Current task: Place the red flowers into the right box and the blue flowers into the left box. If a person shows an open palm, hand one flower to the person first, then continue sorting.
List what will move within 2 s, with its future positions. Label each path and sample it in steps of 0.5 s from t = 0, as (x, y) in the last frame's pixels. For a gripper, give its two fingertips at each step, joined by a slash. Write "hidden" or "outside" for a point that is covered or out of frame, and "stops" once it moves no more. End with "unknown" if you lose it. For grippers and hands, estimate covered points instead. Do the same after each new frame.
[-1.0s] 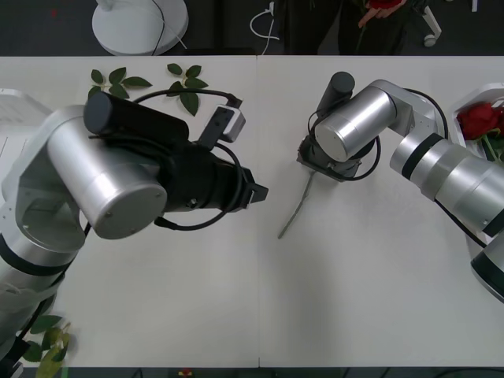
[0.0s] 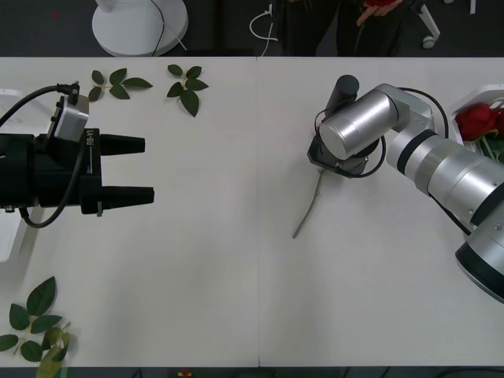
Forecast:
red rose with stem: (324, 166) (338, 163) (403, 135) (468, 96) hidden
robot's left gripper: (152, 192)/(145, 147) (129, 175)/(130, 141) (130, 170)/(132, 136) stops
robot's right gripper: (326, 164)/(331, 167) (330, 166)/(331, 166) (384, 129)/(385, 129) outside outside

